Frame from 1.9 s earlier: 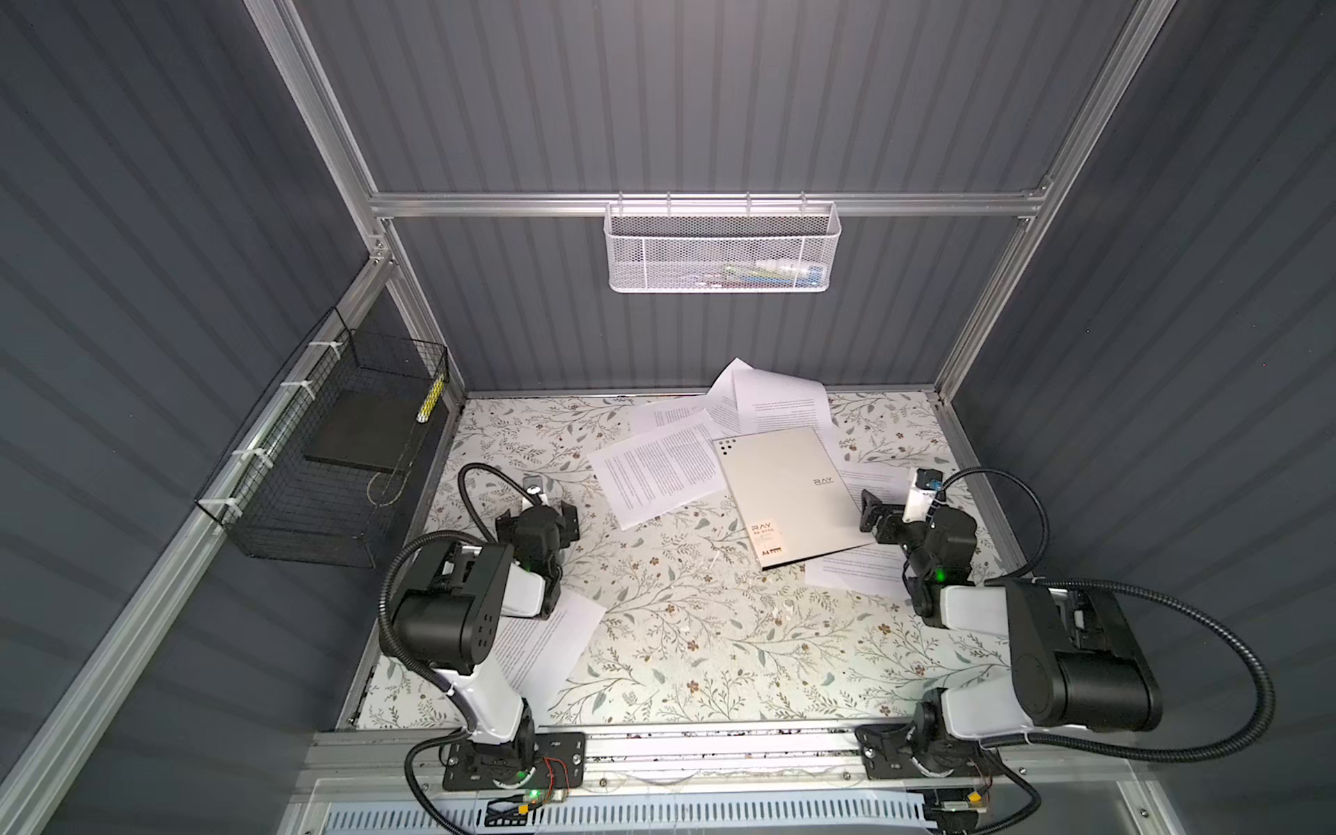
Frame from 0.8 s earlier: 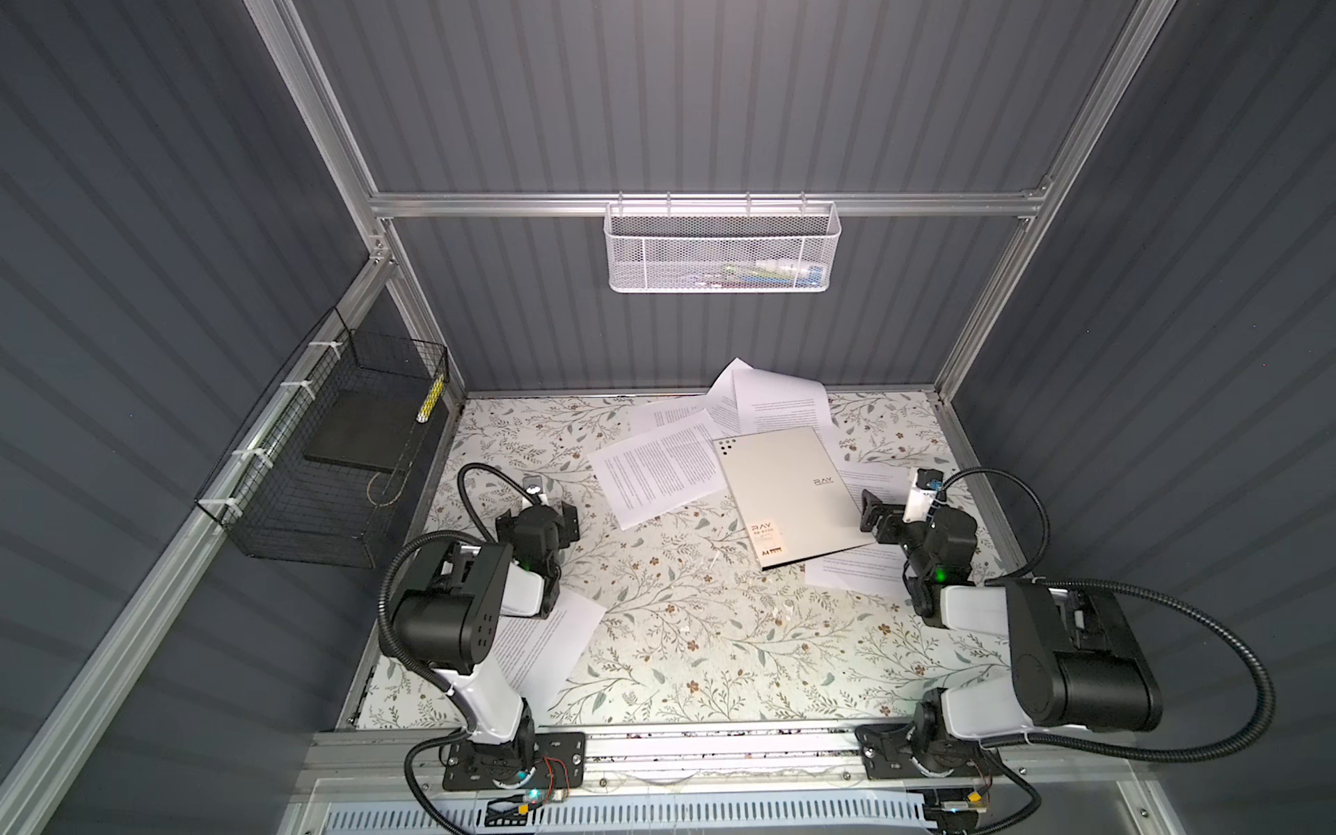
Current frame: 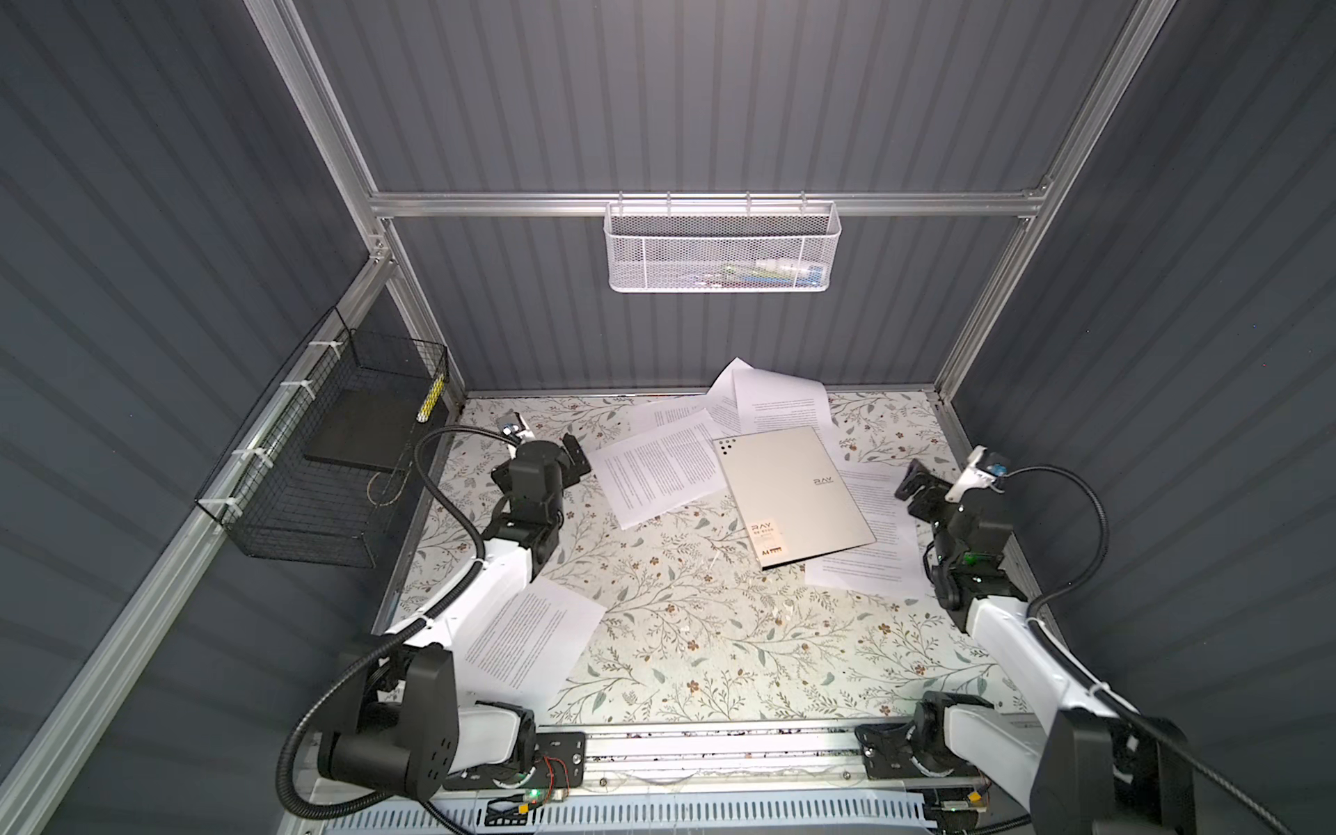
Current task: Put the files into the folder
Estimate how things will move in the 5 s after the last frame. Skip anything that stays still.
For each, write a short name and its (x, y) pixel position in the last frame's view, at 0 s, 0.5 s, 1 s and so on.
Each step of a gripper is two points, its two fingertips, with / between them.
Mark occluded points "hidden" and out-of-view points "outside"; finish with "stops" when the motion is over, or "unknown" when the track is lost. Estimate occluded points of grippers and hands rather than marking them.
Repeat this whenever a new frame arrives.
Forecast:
grey folder with black interior: (791, 495) (791, 495) (791, 495) (791, 495) (791, 493) (789, 488) (792, 482) (794, 481) (796, 487) (788, 495) (766, 508)
robot's left gripper: (516, 460)/(566, 439) (609, 503)/(647, 483) (611, 550)/(651, 532) (609, 557)/(649, 541) (607, 557)/(648, 542) (607, 557)/(647, 542) (606, 557)/(647, 542) (603, 556)/(645, 541) (600, 552)/(642, 538) (600, 535)/(642, 518) (619, 481)/(656, 459)
robot's right gripper: (912, 464)/(964, 485) (873, 525)/(894, 561) (816, 539)/(830, 574) (799, 537)/(802, 565) (791, 534)/(793, 559) (792, 528)/(793, 550) (788, 535)/(790, 542) (791, 526)/(791, 527) (787, 521)/(788, 522) (762, 541)/(764, 541) (722, 566)/(724, 565)

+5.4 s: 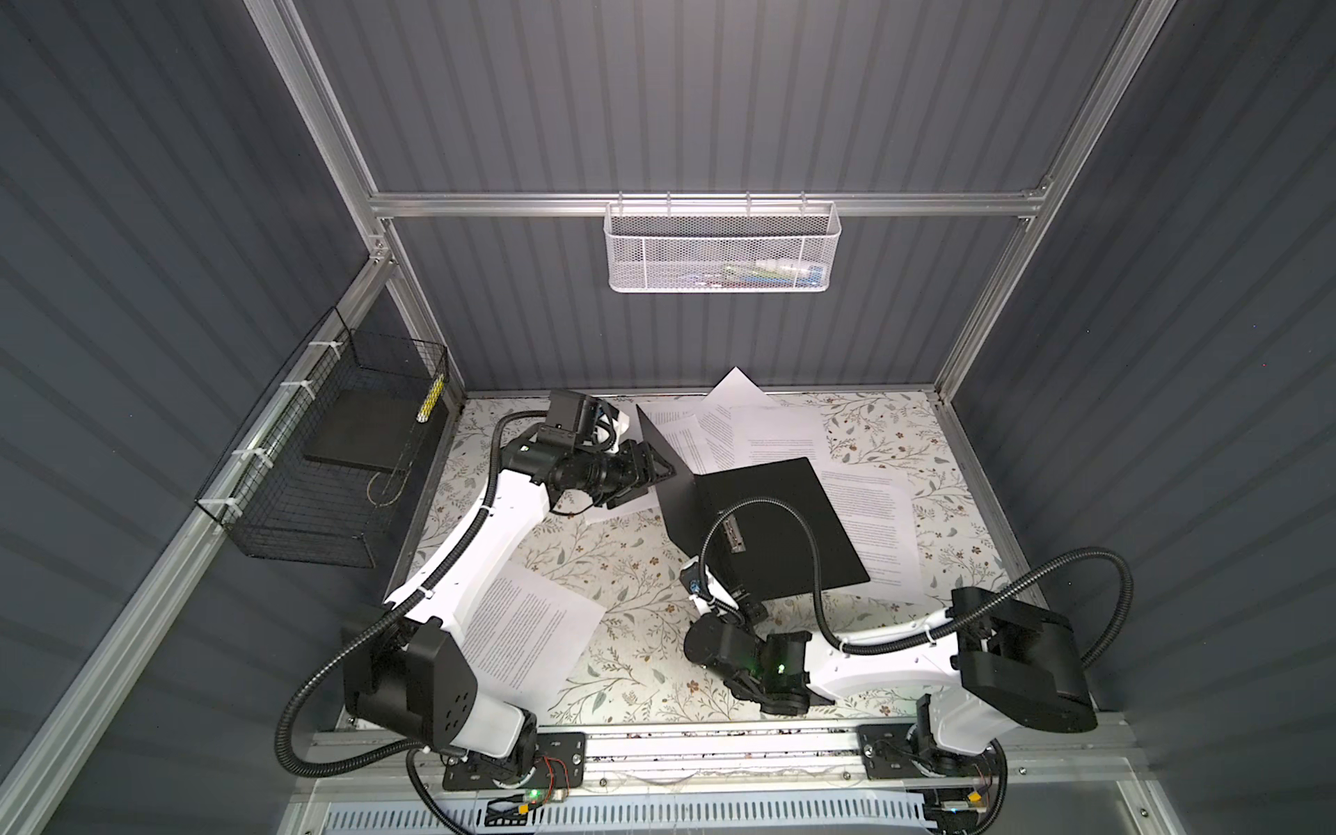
grey folder with black interior: (747, 518) (739, 522) (714, 536) stops
robot's left gripper: (647, 488)/(673, 471) (650, 498)/(653, 496) (623, 523)/(626, 523) (535, 539)/(576, 525) (642, 573)/(680, 555) (639, 594)/(677, 574) stops
robot's right gripper: (711, 574)/(713, 572) (673, 601)/(719, 564) (715, 546)/(761, 528) (725, 562)/(755, 563) (728, 560)/(745, 564) (727, 554)/(734, 556) stops

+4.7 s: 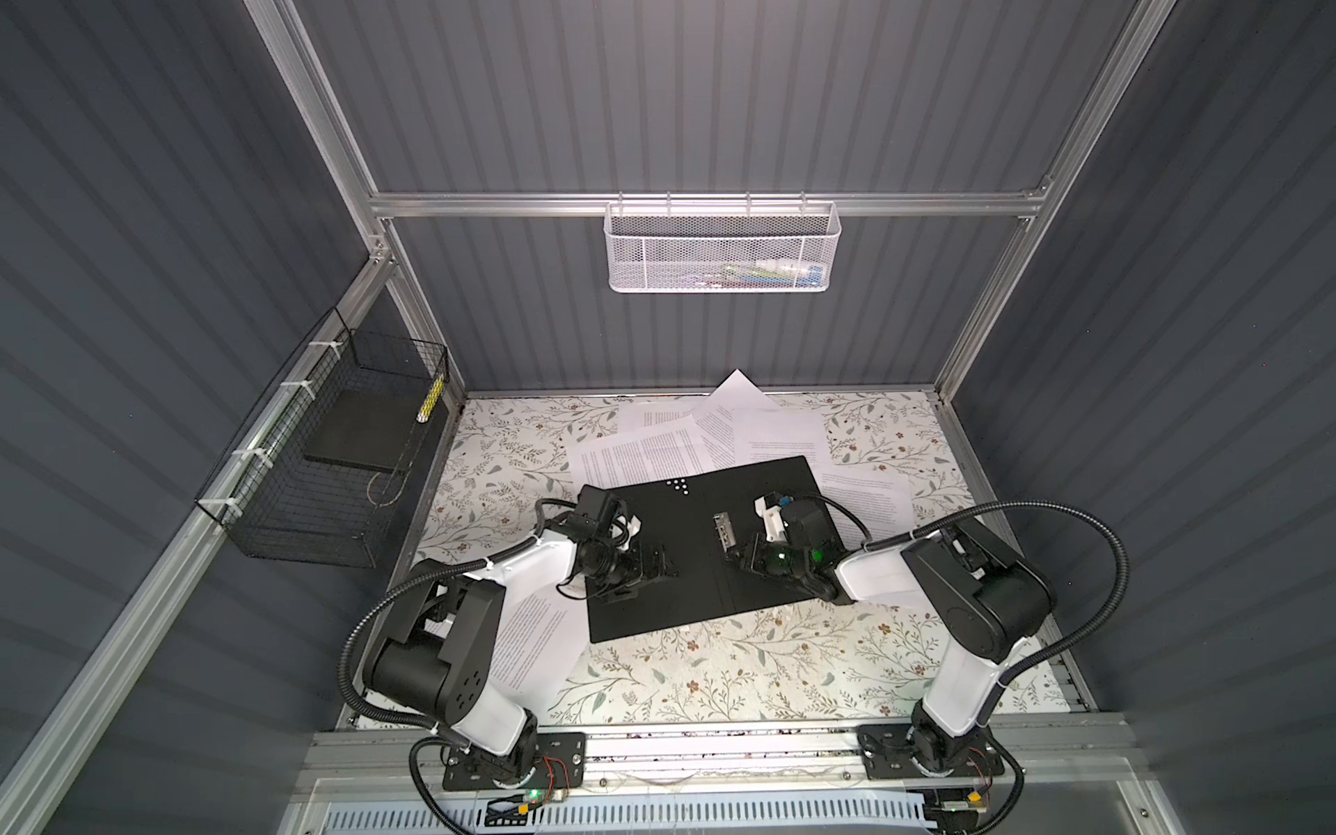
printed paper sheet: (522, 633) (522, 633) (522, 633) (522, 633) (522, 632) (524, 616) (534, 544) (541, 513) (550, 501) (561, 490) (572, 484)
robot's left gripper: (636, 593)/(676, 575) (634, 588)/(674, 571) (631, 587)/(672, 571) (626, 583)/(668, 566) (516, 622)/(561, 582) (520, 628)/(559, 586) (526, 536)/(565, 506) (526, 507)/(570, 486) (539, 486)/(580, 467) (572, 464)/(608, 445) (577, 462)/(612, 440)
robot's right gripper: (729, 554)/(730, 554) (733, 553)/(734, 553) (738, 542)/(746, 544) (734, 566)/(751, 571) (722, 559)/(756, 562) (709, 556)/(739, 556) (709, 534)/(742, 534) (697, 535)/(735, 535) (694, 517)/(730, 518) (692, 469)/(727, 478) (707, 449)/(743, 461)

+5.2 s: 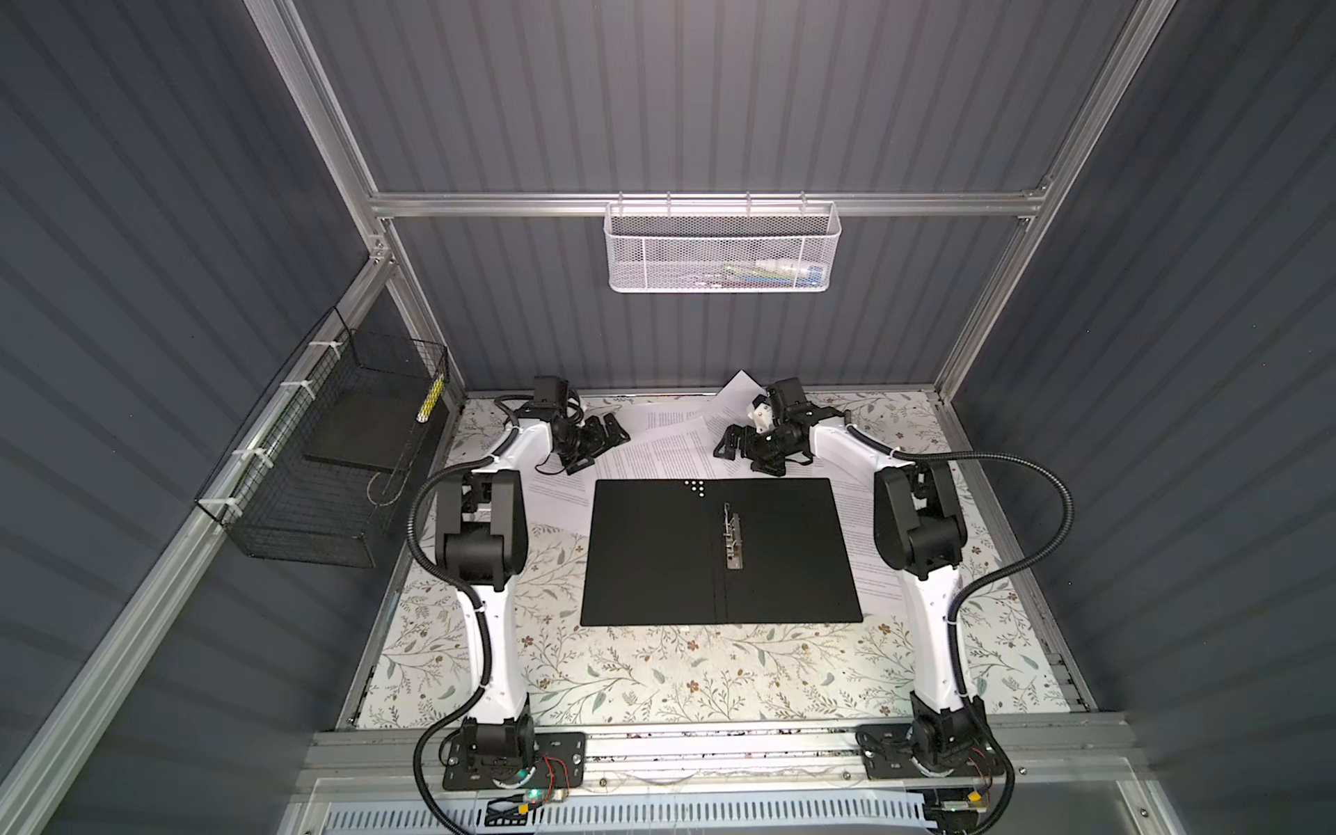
grey folder with black interior: (718, 551) (718, 551) (718, 551) (718, 551) (718, 554) (718, 572) stops
printed paper sheet: (576, 482) (587, 478) (587, 472) (587, 467) (587, 463) (587, 463) (586, 460) (586, 457) (598, 456) stops
robot's left gripper: (596, 459)/(629, 437) (609, 464)/(641, 442) (607, 453)/(638, 432) (601, 449)/(632, 429) (600, 449)/(631, 428) (597, 449)/(628, 427) (596, 446)/(626, 425) (599, 448)/(628, 426) (618, 453)/(649, 433) stops
robot's right gripper: (712, 454)/(747, 467) (717, 449)/(751, 462) (698, 468)/(732, 476) (693, 495)/(725, 504) (693, 509)/(724, 519) (695, 529)/(726, 542) (700, 506)/(735, 521) (684, 460)/(719, 476) (686, 458)/(721, 476) (679, 453)/(709, 473) (674, 439)/(701, 462)

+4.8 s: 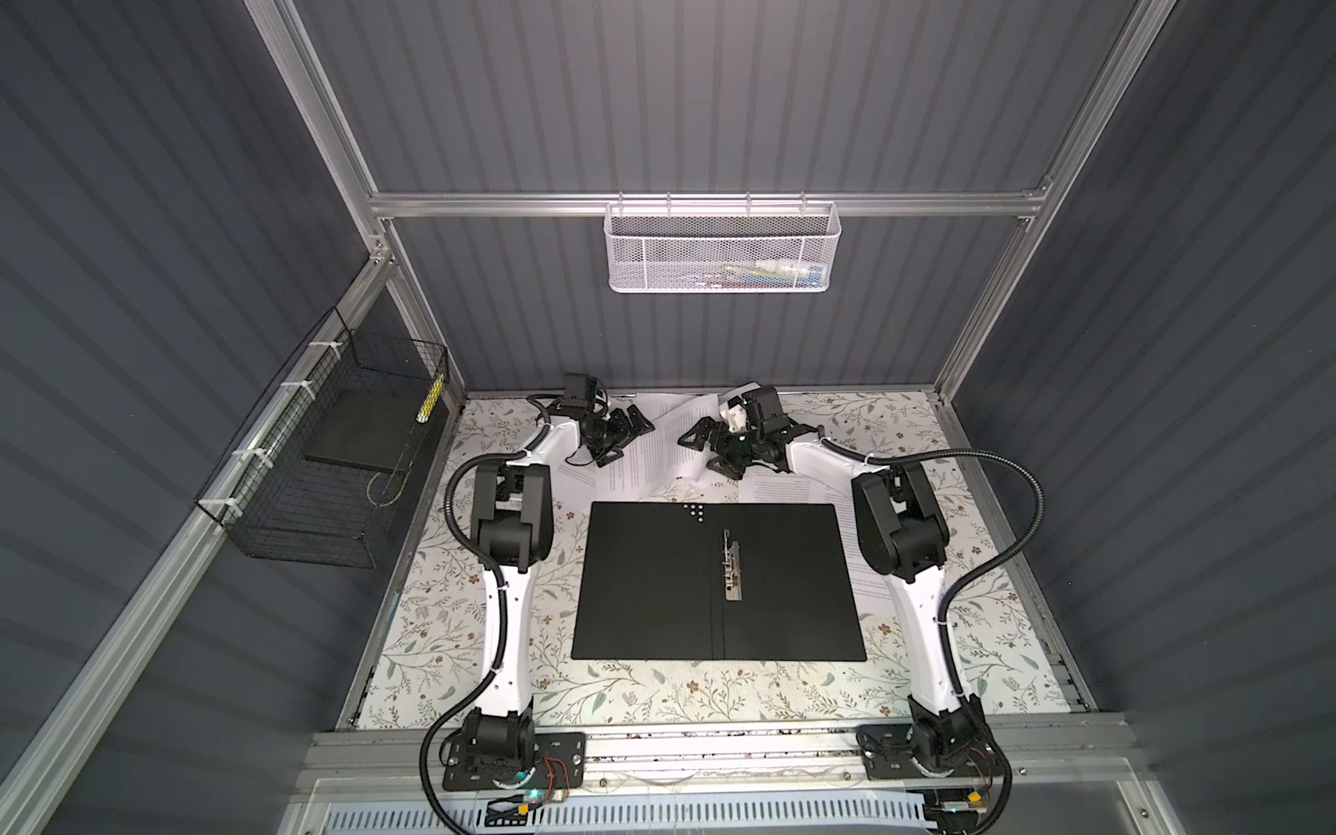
printed paper sheet: (653, 449) (641, 440) (641, 443) (645, 443) (656, 445) (662, 447) (664, 450) (666, 453) (662, 448) (683, 452) (738, 485)
robot's left gripper: (625, 454)/(654, 430) (628, 448)/(655, 422) (629, 449)/(653, 422) (629, 449)/(653, 422) (628, 450)/(652, 423) (628, 450)/(651, 423) (628, 450)/(651, 423) (628, 451)/(651, 423) (626, 451)/(651, 423) (603, 391)/(637, 365) (617, 460)/(659, 444)
robot's right gripper: (677, 442)/(704, 465) (658, 443)/(686, 467) (658, 432)/(685, 460) (649, 434)/(670, 467) (659, 437)/(674, 467) (663, 446)/(668, 463) (661, 460)/(664, 471) (663, 470)/(665, 476) (666, 462)/(667, 464) (714, 427)/(715, 428) (772, 478)/(773, 478)

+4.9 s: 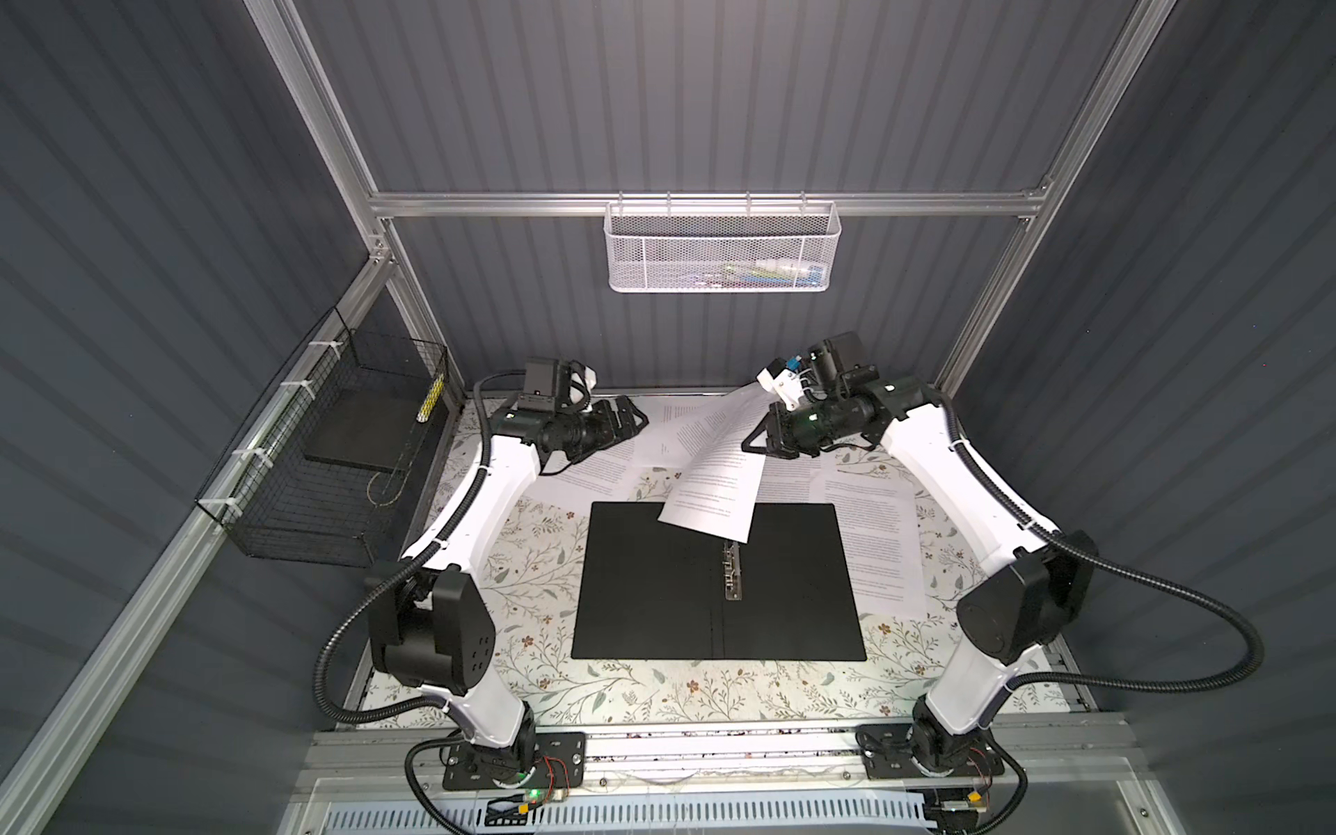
printed paper sheet: (722, 468) (782, 533) (800, 562) (791, 564) (787, 567) (787, 571) stops
robot's left gripper: (607, 439)/(647, 419) (620, 478)/(664, 468) (637, 493)/(680, 485) stops
robot's right gripper: (742, 447)/(744, 448) (823, 552)/(825, 552) (832, 552)/(834, 552) (817, 552)/(819, 552) (815, 559)/(817, 558) (819, 566)/(821, 566) stops

